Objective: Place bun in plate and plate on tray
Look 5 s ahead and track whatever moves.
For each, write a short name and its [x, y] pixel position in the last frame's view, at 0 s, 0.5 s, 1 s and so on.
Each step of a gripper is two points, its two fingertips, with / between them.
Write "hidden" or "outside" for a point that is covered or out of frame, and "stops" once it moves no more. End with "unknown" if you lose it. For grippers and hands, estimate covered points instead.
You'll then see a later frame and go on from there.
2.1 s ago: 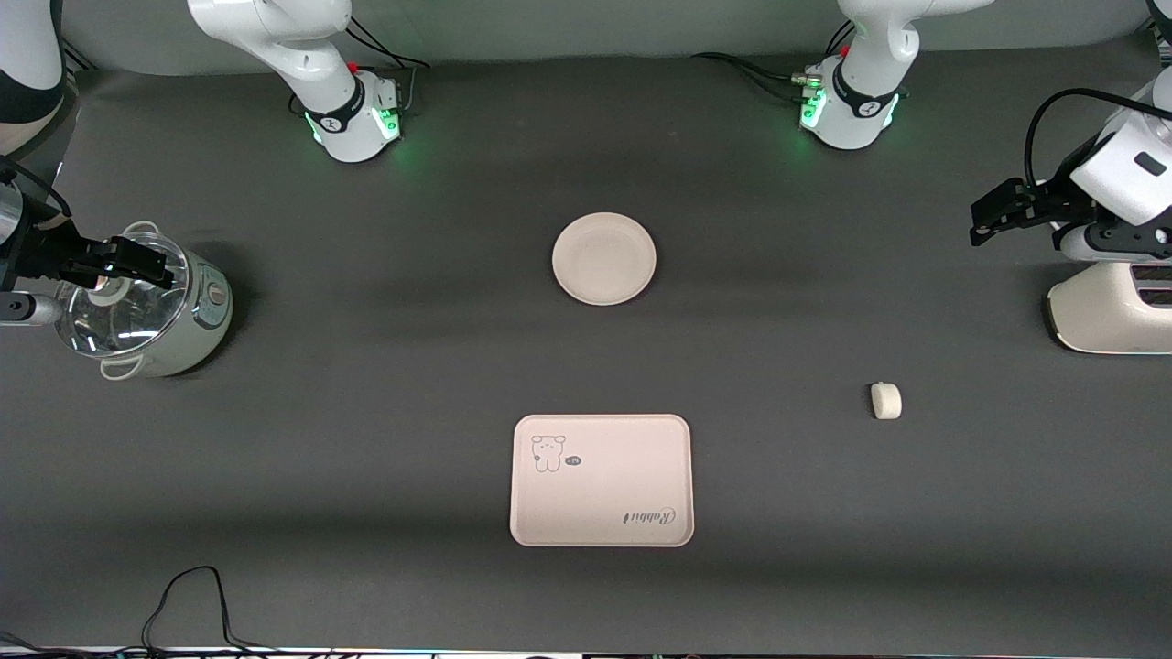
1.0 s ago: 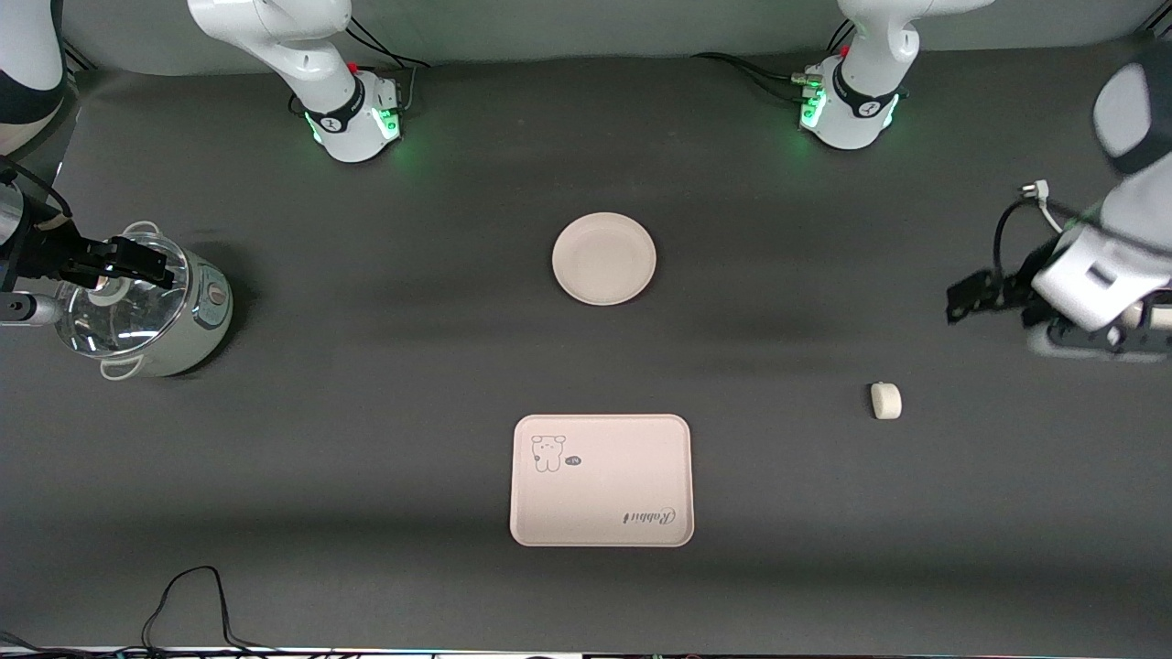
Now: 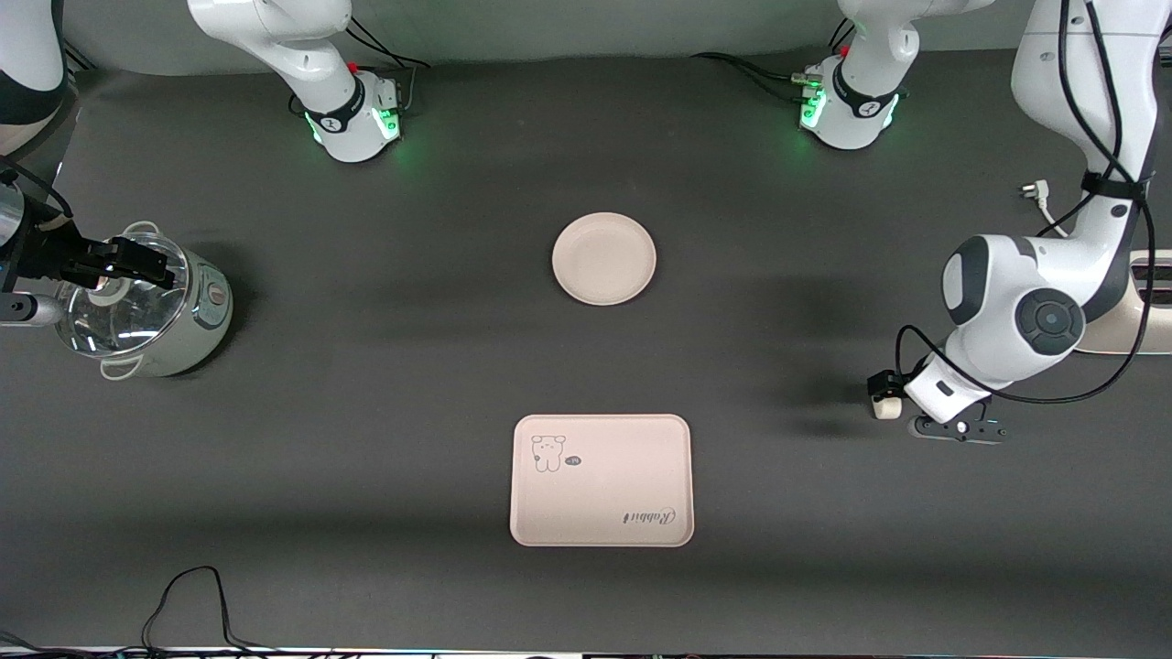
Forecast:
small white bun: [886, 401] [886, 401] [882, 402] [884, 404] [850, 354] [807, 290] [724, 258] [629, 237] [601, 245] [601, 253] hidden
robot's left gripper: [877, 397]/[931, 401] [861, 398]/[912, 400] [867, 398]/[893, 400] [876, 401]/[886, 401] [885, 368]/[898, 369] [822, 277]/[837, 280] [690, 229]/[705, 232] [618, 232]/[631, 233] [612, 248]/[624, 248] [603, 253]/[619, 254] [598, 254]/[625, 254]

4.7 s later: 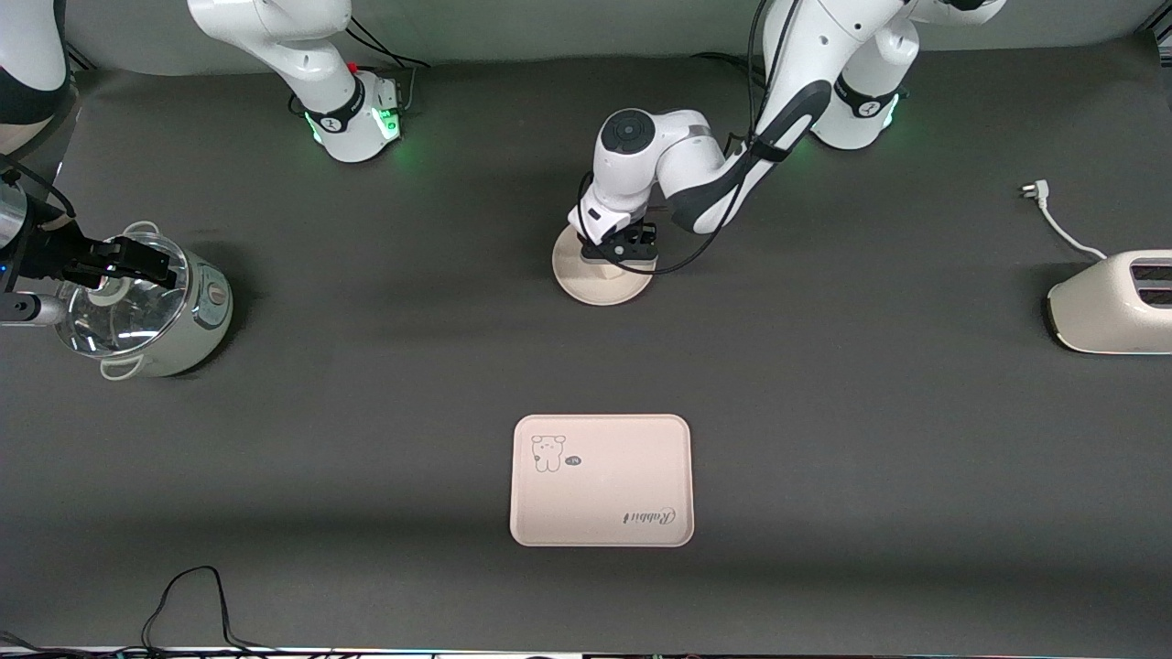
robot's left gripper: [600, 253]/[622, 254] [590, 255]/[632, 255] [601, 288]/[655, 287] [684, 340]/[746, 342] [829, 343]/[898, 355] [957, 305]/[1034, 321] [959, 244]/[1037, 257] [959, 250]/[1036, 264] [958, 256]/[1034, 266] [959, 261]/[1033, 270] [960, 269]/[1034, 277]
robot's right gripper: [102, 282]/[171, 282] [102, 282]/[171, 282] [102, 282]/[172, 282] [151, 280]/[218, 275] [246, 261]/[315, 255] [409, 181]/[476, 175] [458, 143]/[521, 130] [485, 175]/[540, 164] [517, 217]/[566, 211] [532, 250]/[576, 246] [531, 264]/[574, 261]

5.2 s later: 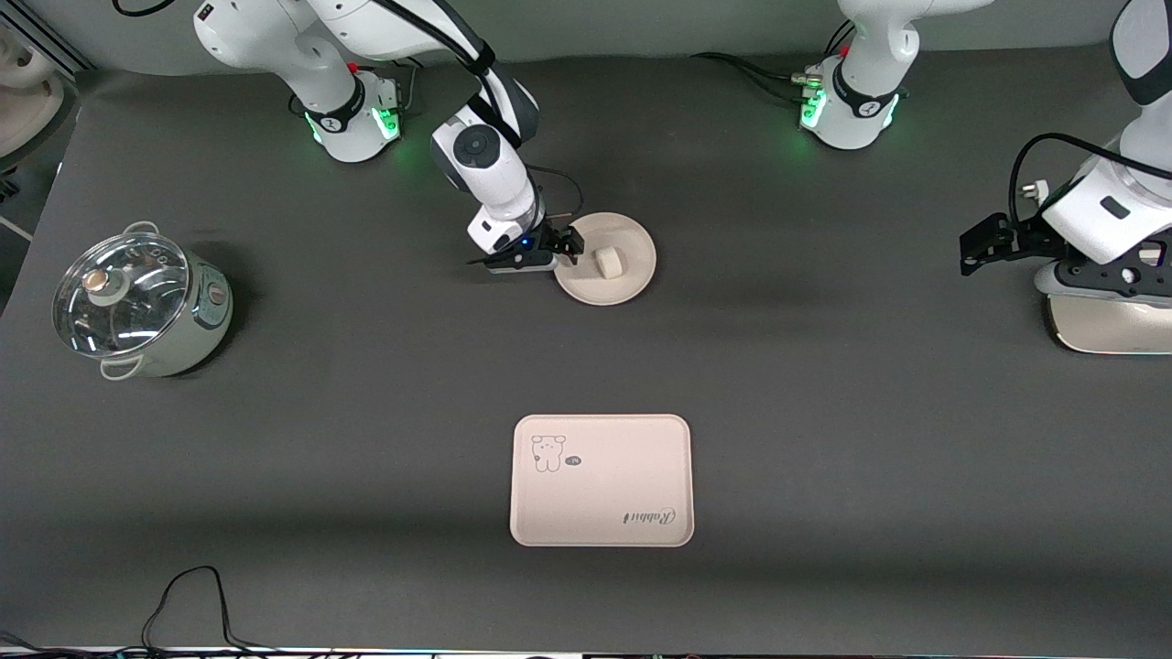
small white bun: [608, 262] [608, 262] [610, 269] [622, 259] [609, 266] [614, 352] [615, 447] [613, 477] stops
round cream plate: [604, 258] [604, 258] [606, 266] [618, 256] [606, 261] [610, 347] [611, 441] [610, 473] stops
robot's right gripper: [531, 264]/[573, 262] [544, 267]/[565, 265] [556, 267]/[557, 267] [564, 260]/[566, 260] [546, 258]/[548, 258] [550, 338]/[552, 338] [551, 426]/[553, 427] [553, 457]/[555, 458] [556, 459]/[558, 460] [547, 460]/[572, 468] [517, 438]/[565, 453]

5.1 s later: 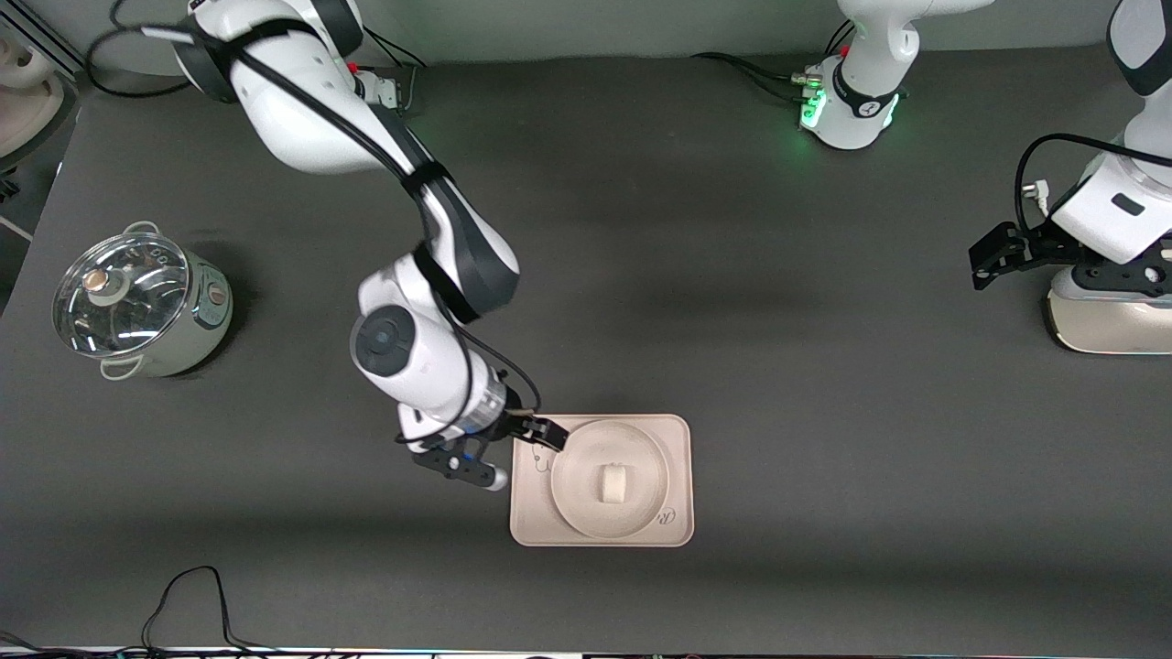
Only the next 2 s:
robot's right gripper: [507, 431]/[557, 446] [385, 388]/[442, 402] [186, 307]/[248, 303] [110, 298]/[180, 291] [91, 296]/[163, 290]

